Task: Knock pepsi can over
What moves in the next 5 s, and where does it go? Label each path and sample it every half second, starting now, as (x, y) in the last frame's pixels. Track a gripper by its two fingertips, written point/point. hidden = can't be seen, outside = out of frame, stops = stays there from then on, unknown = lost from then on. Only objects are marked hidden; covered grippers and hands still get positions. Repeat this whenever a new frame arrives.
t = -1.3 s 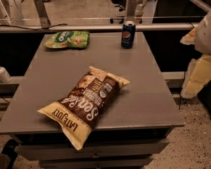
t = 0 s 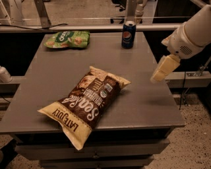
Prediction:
blue pepsi can: (128, 35) (128, 35) (128, 35) (128, 35) (128, 35) (128, 35) (128, 35) (127, 35) (120, 35) (105, 42) (99, 45)
robot gripper with yellow fingers: (153, 81)/(163, 42) (146, 72)/(160, 39) (138, 64)/(157, 37) (134, 62)/(154, 37) (129, 56)/(149, 34) (123, 48)/(144, 30) (119, 44)/(139, 28) (116, 41)/(135, 27) (110, 40)/(123, 27) (109, 37)/(116, 24) (111, 35)/(116, 23)

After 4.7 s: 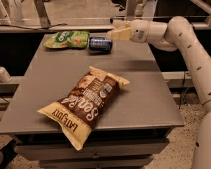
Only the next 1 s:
robot gripper with yellow fingers: (108, 35)/(114, 23) (112, 35)/(117, 23) (116, 35)/(120, 23)

